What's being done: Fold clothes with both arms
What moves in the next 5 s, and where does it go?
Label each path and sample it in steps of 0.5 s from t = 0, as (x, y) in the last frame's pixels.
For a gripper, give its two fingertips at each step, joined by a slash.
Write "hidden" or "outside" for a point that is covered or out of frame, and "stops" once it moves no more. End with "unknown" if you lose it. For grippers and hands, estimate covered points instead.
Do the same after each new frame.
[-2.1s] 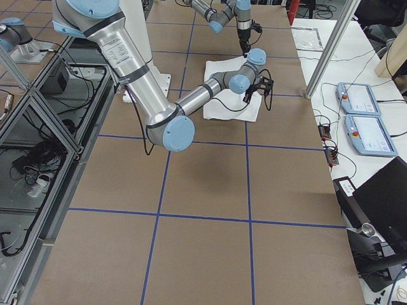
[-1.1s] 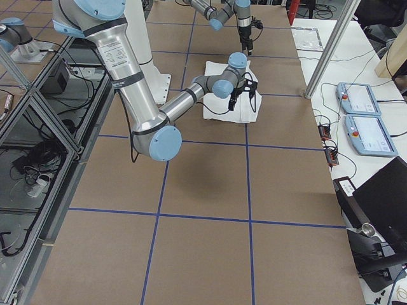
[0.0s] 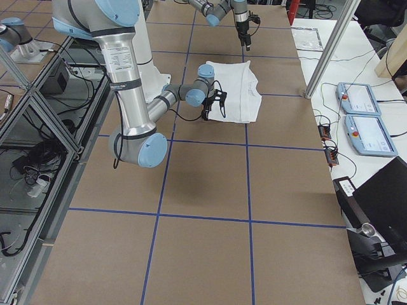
white folded shirt: (232, 91) (232, 91) (228, 99) (217, 107) (201, 115) (196, 117) (192, 118) (188, 120) stops
robot's left gripper: (243, 47)/(247, 51) (243, 46)/(248, 51) (244, 46)/(249, 50) (243, 44)/(248, 49) (244, 43)/(249, 48) (244, 43)/(249, 47) (239, 47)/(244, 52) (213, 64)/(217, 69) (191, 75)/(195, 81) (190, 78)/(194, 84) (192, 80)/(195, 85)
robot's right gripper: (209, 110)/(206, 120) (209, 116)/(209, 116) (206, 121)/(206, 121) (193, 128)/(192, 128) (159, 128)/(159, 128) (143, 123)/(143, 123) (167, 101)/(162, 110) (199, 82)/(192, 96) (208, 77)/(202, 92) (210, 79)/(204, 93) (211, 81)/(204, 95)

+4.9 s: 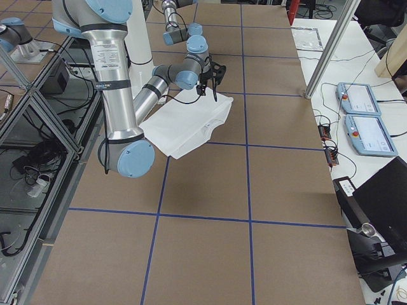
white folded shirt: (188, 120) (188, 120) (190, 118) (198, 112) (211, 103) (221, 98) (228, 96) (236, 94) stops
robot's left gripper: (192, 80)/(195, 85) (193, 82)/(195, 86) (197, 83)/(197, 83) (212, 76)/(212, 76) (231, 71)/(232, 71) (253, 71)/(253, 71) (268, 73)/(268, 73) (271, 72)/(273, 73) (268, 62)/(271, 66) (254, 51)/(256, 56) (240, 38)/(240, 42)
robot's right gripper: (211, 80)/(204, 95) (211, 81)/(205, 95) (212, 81)/(205, 95) (212, 81)/(205, 95) (212, 81)/(205, 95) (212, 80)/(205, 95) (212, 81)/(205, 95) (212, 82)/(206, 96) (219, 86)/(215, 99) (228, 88)/(227, 99) (233, 92)/(234, 101)

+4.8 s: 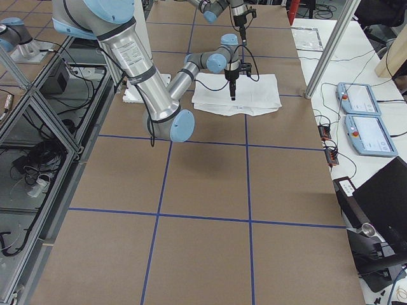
robot's left gripper: (245, 43)/(246, 47) (238, 36)/(238, 40) (238, 37)/(237, 41) (238, 37)/(237, 41) (237, 38)/(237, 42) stops
robot's right gripper: (233, 90)/(233, 100) (230, 95)/(231, 103) (226, 97)/(227, 104) (224, 98)/(225, 105) (224, 99)/(225, 106) (224, 101)/(225, 108) (225, 104)/(226, 111) (221, 111)/(223, 118) (219, 107)/(222, 115) (211, 94)/(214, 102) (202, 90)/(206, 98)

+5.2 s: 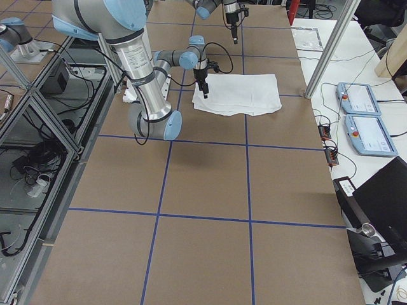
robot's right gripper: (201, 91)/(206, 98) (199, 93)/(204, 100) (198, 95)/(203, 102) (199, 98)/(204, 104) (200, 100)/(205, 107) (203, 105)/(207, 112) (205, 109)/(209, 117) (214, 94)/(218, 102) (219, 94)/(223, 102) (217, 98)/(222, 106) (217, 101)/(221, 109)

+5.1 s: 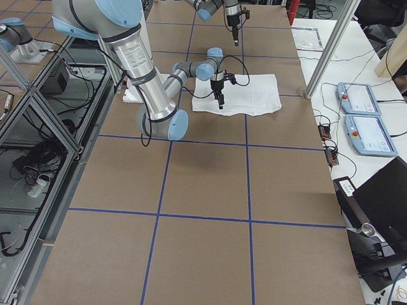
robot's left gripper: (237, 43)/(236, 47) (237, 43)/(237, 47) (237, 43)/(237, 47) (235, 45)/(235, 49) (217, 60)/(219, 63) (200, 72)/(203, 76) (198, 75)/(201, 79) (199, 76)/(201, 79) (201, 78)/(201, 78) stops
robot's right gripper: (217, 102)/(221, 109) (219, 104)/(223, 111) (220, 111)/(224, 119) (220, 102)/(224, 111) (216, 90)/(220, 100) (214, 85)/(217, 96) (214, 82)/(216, 94) (214, 83)/(216, 94) (210, 85)/(210, 96) (202, 90)/(197, 100) (202, 98)/(194, 106)

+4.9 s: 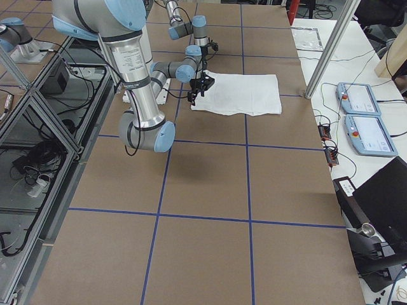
white folded shirt: (237, 94) (237, 94) (237, 94) (237, 94) (237, 94) (237, 94) (237, 94) (236, 94) (229, 93) (223, 93) (208, 90)
robot's left gripper: (204, 76)/(204, 76) (204, 76)/(205, 76) (205, 76)/(205, 76) (205, 75)/(205, 76) (206, 75)/(206, 75) (206, 75)/(206, 75) (206, 75)/(206, 75) (206, 75)/(206, 75) (205, 74)/(205, 74) (193, 68)/(193, 68) (175, 60)/(175, 60)
robot's right gripper: (202, 97)/(194, 105) (199, 99)/(191, 107) (198, 101)/(190, 109) (198, 102)/(189, 109) (197, 103)/(190, 109) (196, 104)/(191, 109) (196, 104)/(191, 108) (194, 103)/(194, 104) (194, 99)/(193, 100) (182, 89)/(182, 90) (171, 79)/(171, 80)

